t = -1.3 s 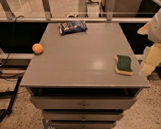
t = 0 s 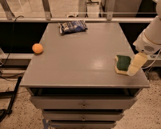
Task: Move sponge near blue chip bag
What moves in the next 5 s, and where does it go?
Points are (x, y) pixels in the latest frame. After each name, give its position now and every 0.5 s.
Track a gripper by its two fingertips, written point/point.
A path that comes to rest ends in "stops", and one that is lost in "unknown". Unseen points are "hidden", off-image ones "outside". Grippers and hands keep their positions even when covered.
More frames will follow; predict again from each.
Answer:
green and yellow sponge: (124, 65) (124, 64) (123, 64) (123, 54) (120, 50) (113, 46) (101, 39) (92, 34) (88, 32) (86, 30) (85, 36)
robot gripper with yellow fingers: (129, 74)/(133, 45) (127, 74)/(129, 53) (124, 73)/(126, 60) (124, 63)/(125, 51) (122, 59)/(122, 47) (115, 56)/(115, 44) (102, 48)/(104, 38) (92, 43)/(94, 33) (88, 40)/(90, 31) (86, 38)/(88, 29) (83, 40)/(89, 27)

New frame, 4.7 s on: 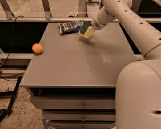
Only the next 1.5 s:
green and yellow sponge: (85, 29) (85, 36) stops
robot gripper with yellow fingers: (85, 37)/(87, 28) (83, 40)/(89, 26) (90, 39)/(97, 25) (97, 38)/(105, 24)

